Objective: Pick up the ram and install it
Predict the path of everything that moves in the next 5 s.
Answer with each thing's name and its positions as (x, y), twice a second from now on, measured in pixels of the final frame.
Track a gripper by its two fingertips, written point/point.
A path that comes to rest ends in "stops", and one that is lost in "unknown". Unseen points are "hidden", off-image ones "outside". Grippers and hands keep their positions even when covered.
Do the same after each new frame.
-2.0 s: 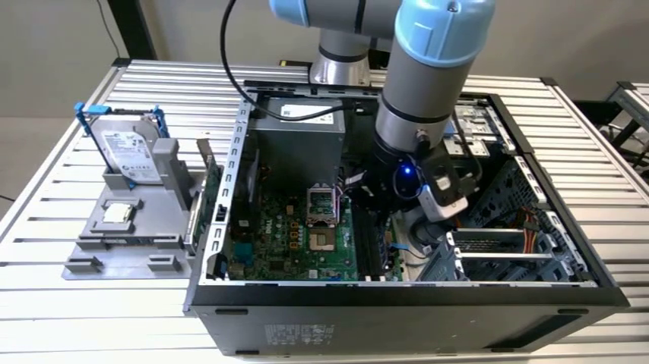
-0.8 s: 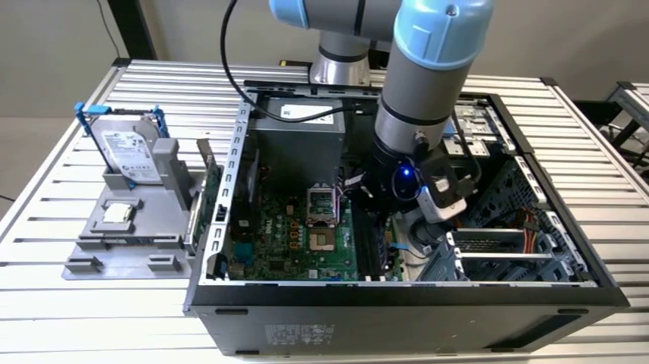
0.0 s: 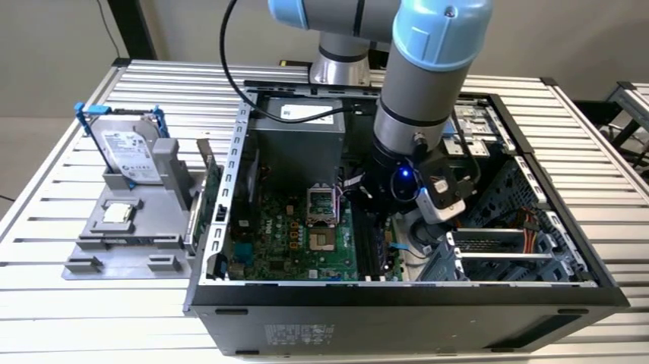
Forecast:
gripper: (377, 223)/(377, 223) (377, 223)/(377, 223) (378, 222)/(378, 222) (378, 222)/(378, 222) (377, 222)/(377, 222) (377, 223)/(377, 223) (376, 224)/(376, 224) (375, 224)/(375, 224) (375, 226)/(375, 226) (374, 226)/(374, 226) (402, 222)/(349, 221)

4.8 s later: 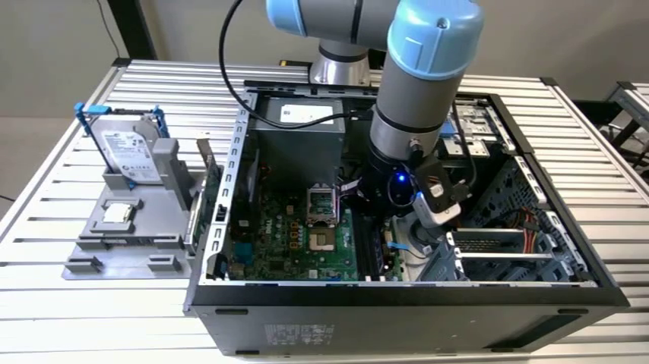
gripper: (383, 225)/(367, 225) (404, 219)/(349, 219) (407, 211)/(352, 210) (379, 212)/(379, 212) (379, 212)/(379, 212) (379, 212)/(379, 212) (379, 212)/(379, 212) (378, 205)/(378, 205) stops

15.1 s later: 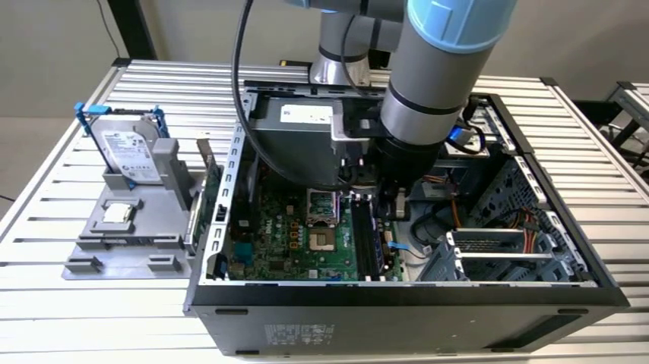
gripper: (379, 214)/(379, 214) (379, 215)/(379, 215) (379, 216)/(379, 216) (379, 221)/(379, 221) (378, 226)/(378, 226) (377, 230)/(377, 230) (378, 228)/(378, 228) (380, 220)/(380, 220) (384, 212)/(384, 212) (386, 205)/(386, 205) (389, 197)/(389, 197)

